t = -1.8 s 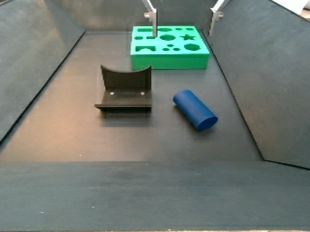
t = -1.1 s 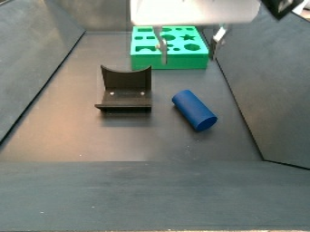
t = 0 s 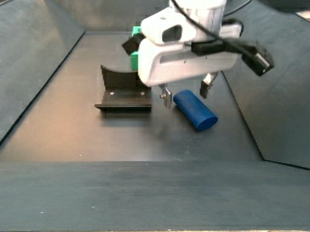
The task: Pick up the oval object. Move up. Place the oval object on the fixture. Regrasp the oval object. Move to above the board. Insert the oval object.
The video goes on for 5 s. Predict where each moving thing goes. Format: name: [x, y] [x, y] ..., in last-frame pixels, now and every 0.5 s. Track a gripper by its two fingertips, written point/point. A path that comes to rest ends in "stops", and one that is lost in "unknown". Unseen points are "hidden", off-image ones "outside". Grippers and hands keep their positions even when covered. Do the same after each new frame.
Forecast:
blue oval peg: [195, 110] [195, 110] [192, 108] [192, 108] [193, 102] [195, 90] [199, 71] [204, 46] [194, 21] [166, 9] [146, 8]
gripper: [169, 106]/[200, 97] [170, 114]/[198, 104] [177, 109]/[189, 105] [176, 107]/[188, 103] [175, 104]/[188, 100] [177, 90]/[191, 86] [178, 74]/[192, 70] [181, 47]/[197, 45] [173, 23]/[190, 23] [151, 10]/[169, 12] [133, 9]/[152, 12]

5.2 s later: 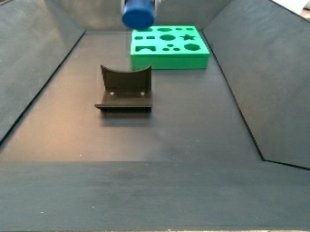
blue oval peg: [139, 8] [127, 20] [123, 34] [125, 49] [127, 64] [126, 82] stops
gripper: [129, 13]/[148, 15] [116, 23]/[135, 25] [115, 21]/[133, 22] [115, 21]/[134, 21] [118, 48]/[135, 48] [118, 74]/[133, 73] [117, 75]/[133, 75] [105, 64]/[140, 65] [100, 38]/[139, 38] [100, 6]/[141, 5] [101, 8]/[141, 5]

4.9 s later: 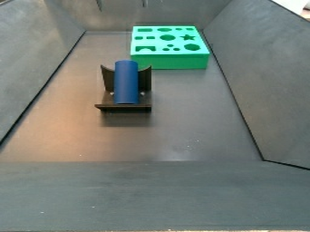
blue oval peg: [126, 82] [126, 82] [126, 82] [126, 82] [126, 82] [126, 82] [126, 82] [126, 82] [126, 78] [125, 72] [123, 57]
gripper: [102, 7]/[141, 4] [101, 10]/[141, 5] [101, 11]/[142, 6] [101, 9]/[144, 6] [101, 6]/[145, 4] [103, 19]/[146, 16] [108, 50]/[147, 47] [110, 72]/[146, 69] [110, 78]/[144, 76] [119, 75]/[134, 74] [115, 53]/[133, 51]

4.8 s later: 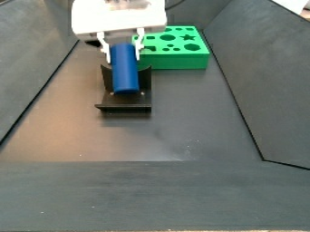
blue oval peg: [124, 68] [121, 41] [117, 14] hidden hidden hidden hidden hidden hidden hidden [169, 0]
gripper: [117, 63]/[133, 61] [113, 35]/[131, 33] outside outside outside outside outside outside outside outside outside

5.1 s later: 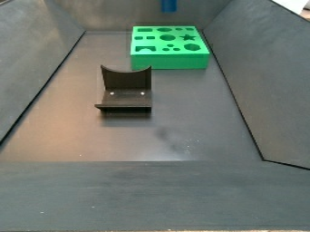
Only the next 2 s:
blue oval peg: [169, 0] [168, 4] [166, 12] [164, 20] [162, 27]
gripper: outside outside [159, 6]/[170, 5] [157, 15]/[167, 14] [157, 24]/[167, 23]

